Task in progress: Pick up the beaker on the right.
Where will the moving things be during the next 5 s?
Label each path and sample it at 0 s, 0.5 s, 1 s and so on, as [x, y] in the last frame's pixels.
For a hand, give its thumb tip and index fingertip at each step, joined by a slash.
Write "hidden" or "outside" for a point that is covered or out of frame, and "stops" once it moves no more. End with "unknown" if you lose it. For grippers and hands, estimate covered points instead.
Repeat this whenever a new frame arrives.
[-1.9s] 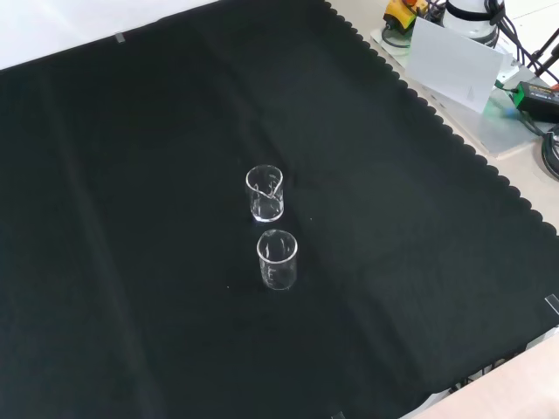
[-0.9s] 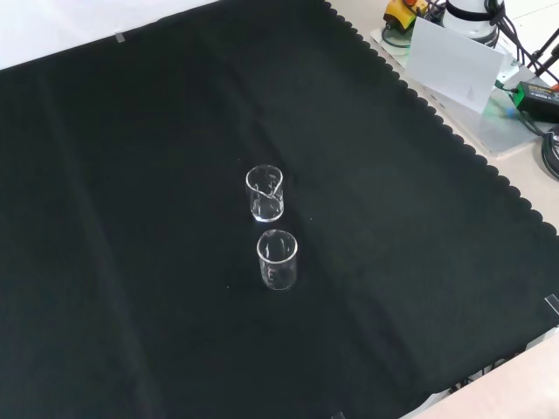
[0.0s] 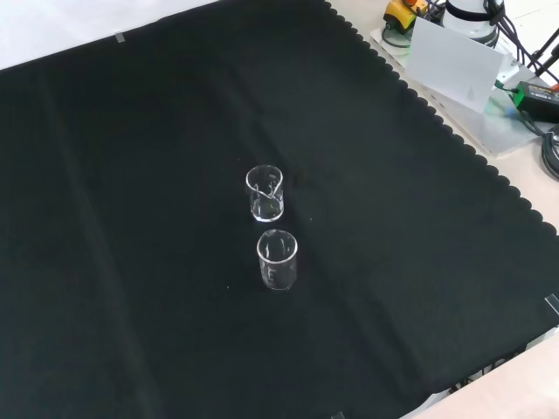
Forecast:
white and black robot hand: outside [251, 24]/[188, 12] [239, 45]/[179, 37] [237, 59]/[178, 53] [241, 77]/[182, 74] [245, 95]/[186, 96] [251, 112]/[190, 115] [264, 119]/[200, 127] [267, 124]/[204, 135] [272, 129]/[206, 141] [277, 139]/[212, 152]

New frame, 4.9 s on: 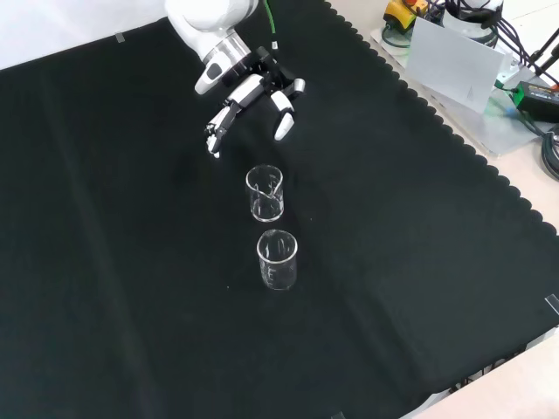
white and black robot hand: [277, 138]/[211, 151] [282, 149]/[216, 161] [286, 153]/[220, 165] [289, 161]/[223, 174] [292, 163]/[224, 177] [292, 161]/[221, 177] [294, 168]/[226, 183] [292, 176]/[228, 190] [291, 180]/[228, 194] [290, 183]/[226, 198] [287, 177]/[227, 194]

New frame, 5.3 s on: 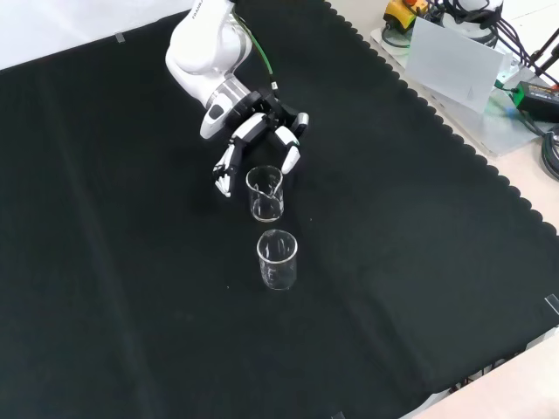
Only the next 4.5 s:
clear glass beaker: [266, 193] [267, 195] [267, 195] [271, 192] [273, 187] [269, 179] [268, 176] [267, 171] [266, 166] [266, 163]
white and black robot hand: [285, 172]/[227, 190] [290, 187]/[233, 205] [292, 190]/[240, 209] [296, 190]/[250, 206] [296, 188]/[255, 200] [293, 181]/[250, 190] [293, 178]/[249, 188] [291, 172]/[247, 181] [291, 167]/[246, 176] [291, 165]/[245, 174]

